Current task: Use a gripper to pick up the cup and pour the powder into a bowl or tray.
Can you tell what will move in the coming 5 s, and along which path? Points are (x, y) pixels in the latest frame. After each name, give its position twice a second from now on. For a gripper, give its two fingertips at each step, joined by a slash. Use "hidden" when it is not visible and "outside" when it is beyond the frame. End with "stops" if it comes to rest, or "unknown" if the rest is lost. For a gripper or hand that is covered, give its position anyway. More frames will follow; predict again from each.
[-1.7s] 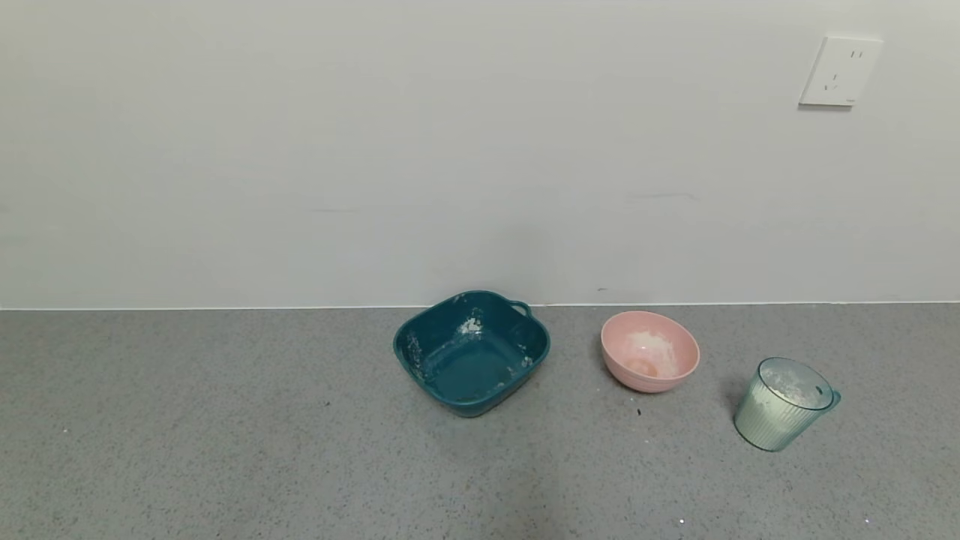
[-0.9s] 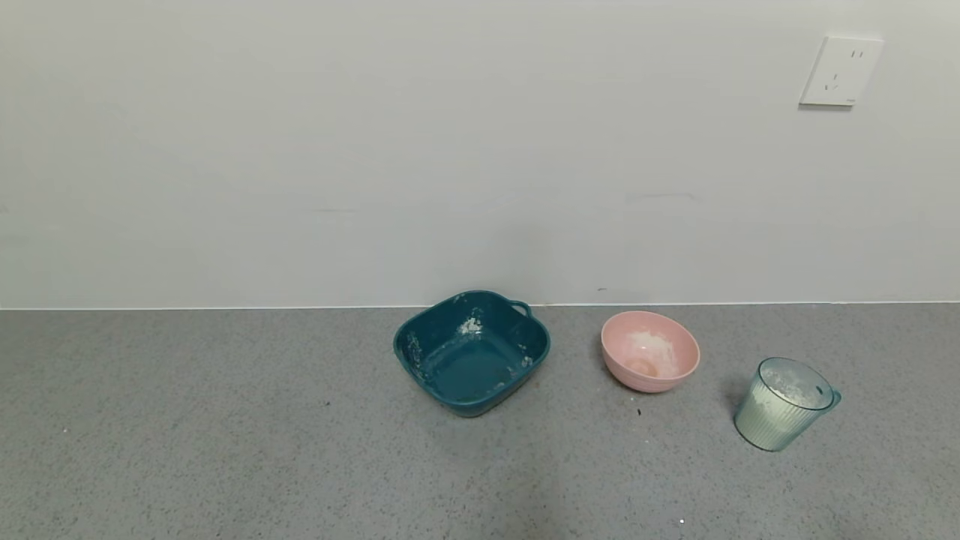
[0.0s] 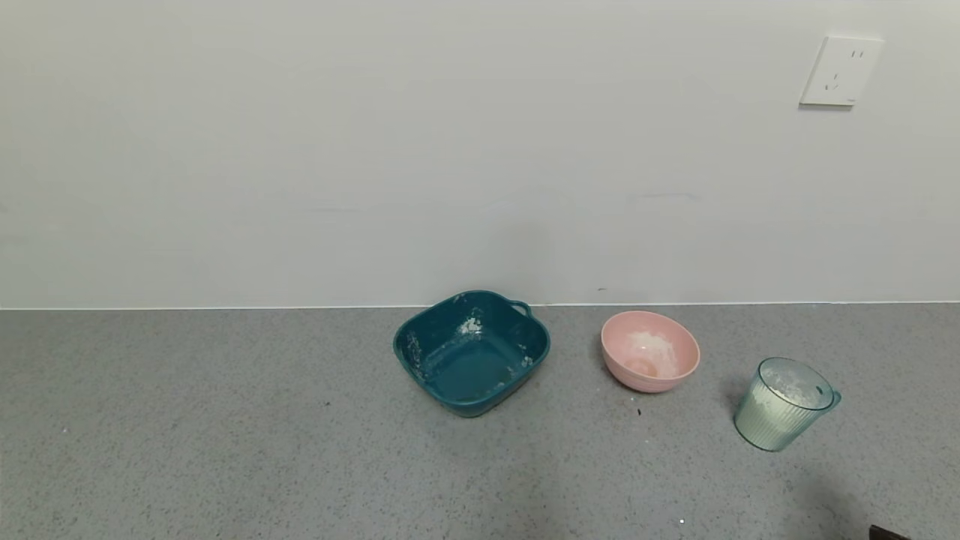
translucent green cup with powder: (783, 403) (783, 403) (783, 403) (783, 403) (783, 403) (783, 403) (783, 403) (783, 403) (784, 402) (788, 394) (794, 366)
robot's right gripper: (879, 533)/outside (824, 484)/(907, 491) (784, 462)/(859, 466) (763, 447)/(833, 448) (751, 439)/(818, 438) (747, 421)/(813, 419) (749, 407)/(815, 405) (744, 404)/(809, 402) (750, 403)/(801, 401) (752, 396)/(803, 393) (758, 390)/(810, 383)

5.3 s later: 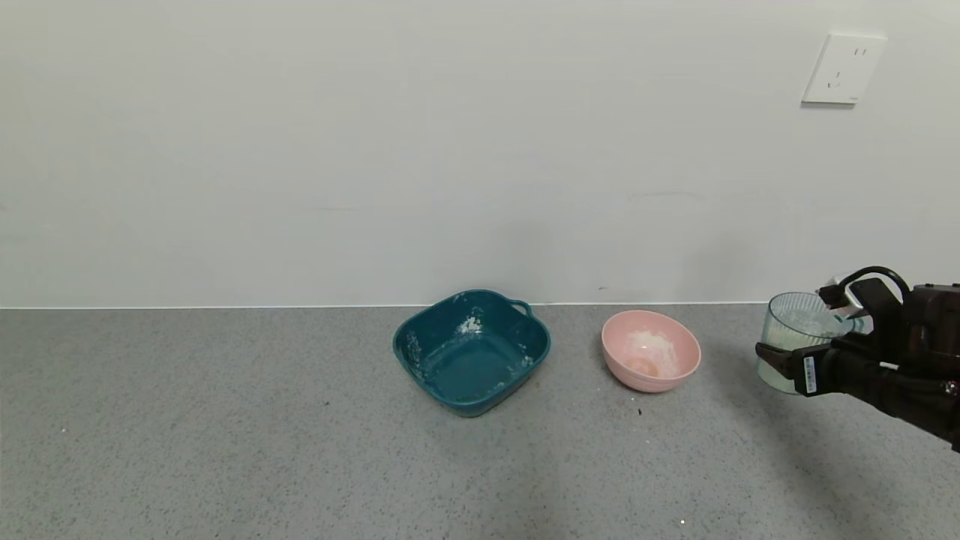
translucent green cup with powder: (799, 342) (804, 317) (799, 308) (788, 304) (766, 296) (741, 287) (734, 280) (721, 287) (712, 287) stops
robot's right gripper: (766, 348)/(820, 337) (769, 324)/(824, 307) (768, 317)/(821, 293) (763, 328)/(809, 296) (756, 320)/(792, 277) (731, 316)/(758, 272) (732, 304)/(747, 256) (726, 311)/(731, 262) (731, 307)/(727, 257) (734, 308)/(721, 258) (731, 308)/(715, 260)

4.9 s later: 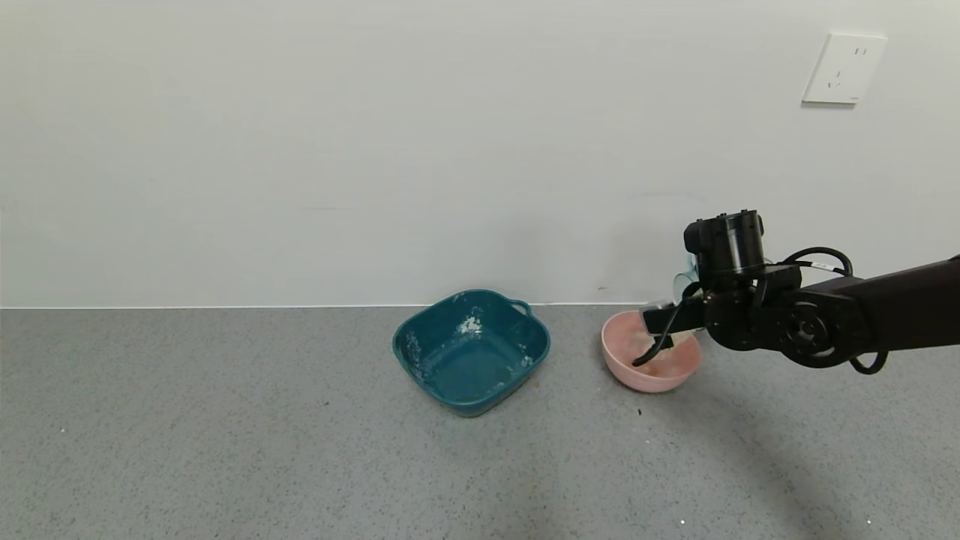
translucent green cup with powder: (710, 289) (705, 289) (711, 285) (732, 296) (760, 296) (795, 289) (825, 281) (803, 327) (782, 368) (767, 393) (762, 397)
robot's right gripper: (733, 311)/(717, 262) (726, 306)/(711, 258) (729, 305)/(724, 255) (729, 330)/(750, 279) (735, 324)/(781, 287) (752, 294)/(808, 278) (787, 280)/(841, 276) (768, 330)/(818, 327) (746, 373)/(792, 366) (735, 397)/(780, 388) (731, 402)/(776, 392)

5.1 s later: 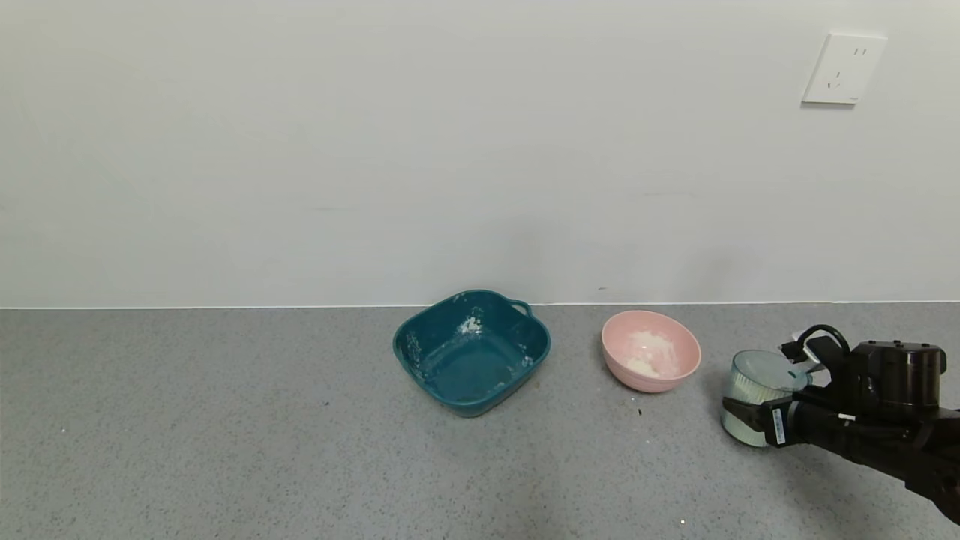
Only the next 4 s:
robot's right gripper: (731, 402)/(777, 392) (730, 403)/(784, 391) (740, 416)/(798, 402) (763, 429)/(828, 414) (809, 456)/(887, 441) (868, 522)/(957, 502) outside outside outside

